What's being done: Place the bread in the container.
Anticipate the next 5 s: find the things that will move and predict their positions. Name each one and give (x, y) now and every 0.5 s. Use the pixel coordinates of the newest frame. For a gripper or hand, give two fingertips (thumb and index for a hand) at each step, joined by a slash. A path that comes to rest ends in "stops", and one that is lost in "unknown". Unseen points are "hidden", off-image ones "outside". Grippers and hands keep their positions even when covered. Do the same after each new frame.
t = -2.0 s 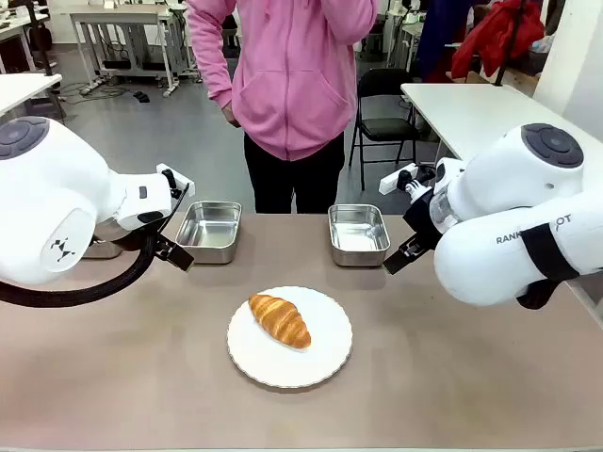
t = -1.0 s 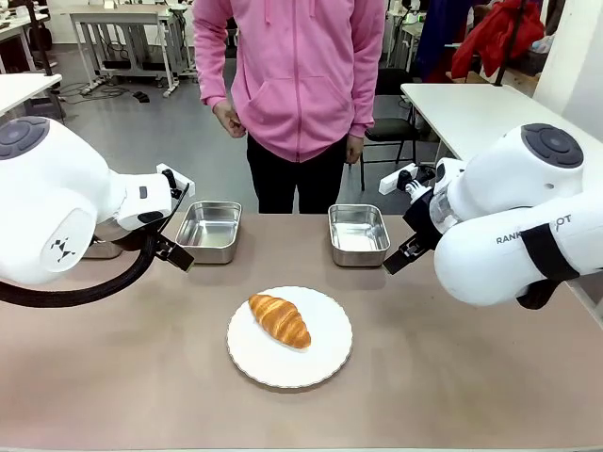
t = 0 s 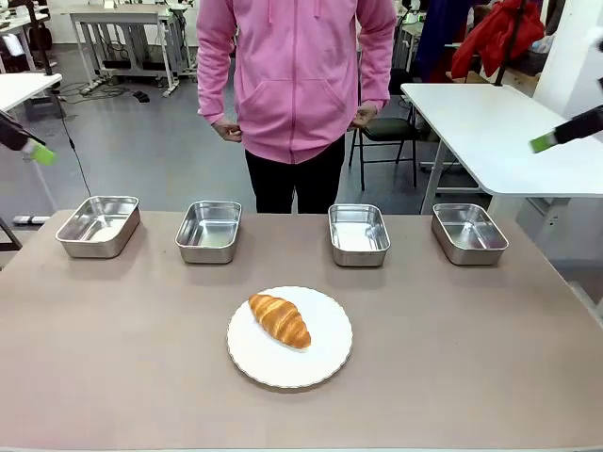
human hand on the left: (240, 132)/(240, 138) (240, 131)/(239, 137) (239, 132)/(238, 137) (240, 140)/(238, 144) (244, 155)/(243, 160) (248, 171)/(249, 176) (249, 177)/(250, 183) (248, 176)/(249, 182) stops
human hand on the right: (351, 122)/(350, 128) (353, 118)/(352, 123) (354, 116)/(353, 121) (353, 124)/(352, 129) (349, 145)/(347, 150) (345, 166)/(343, 172) (339, 176)/(338, 182) (338, 176)/(337, 182) stops
robot's left gripper: (66, 165)/(54, 153) (23, 163)/(28, 149) (26, 163)/(31, 148) (12, 133)/(17, 122) (2, 117)/(12, 109) (0, 115)/(5, 111) (8, 116)/(9, 113) stops
robot's right gripper: (549, 143)/(523, 150) (572, 142)/(556, 150) (572, 143)/(556, 150) (588, 123)/(572, 127) (592, 108)/(577, 111) (587, 112)/(574, 115) (581, 113)/(568, 115) stops

